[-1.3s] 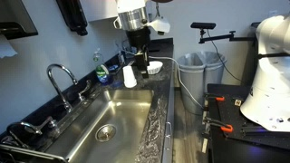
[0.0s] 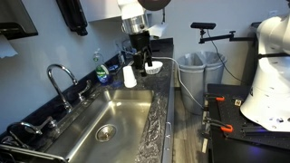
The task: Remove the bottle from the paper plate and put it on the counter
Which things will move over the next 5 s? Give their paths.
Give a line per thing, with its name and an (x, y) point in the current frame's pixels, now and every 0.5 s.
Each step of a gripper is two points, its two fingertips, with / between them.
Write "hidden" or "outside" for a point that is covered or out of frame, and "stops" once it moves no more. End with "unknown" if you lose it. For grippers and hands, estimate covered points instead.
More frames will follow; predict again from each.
gripper: (149, 67)/(144, 76) (154, 67)/(145, 74) (158, 66)/(147, 72) (160, 64)/(148, 69) (160, 65)/(148, 70) (160, 64)/(148, 68) (160, 66)/(148, 69) (161, 63)/(150, 65) (159, 61)/(149, 62) (157, 65)/(147, 66) (156, 67)/(147, 69)

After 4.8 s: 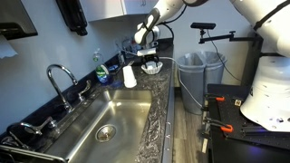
small white bottle: (151, 67) (151, 67) (149, 65) (144, 59) (135, 55) (134, 63) (137, 70) (140, 73) stops
gripper: (157, 67)/(147, 68) (155, 68)/(148, 69) (153, 67)/(147, 68) (148, 59)/(142, 60) (138, 55)/(131, 56) (136, 62)/(130, 63) (141, 70)/(134, 71) (143, 73)/(137, 73) (145, 74)/(139, 75) (146, 73)/(137, 73) (145, 66)/(134, 67)

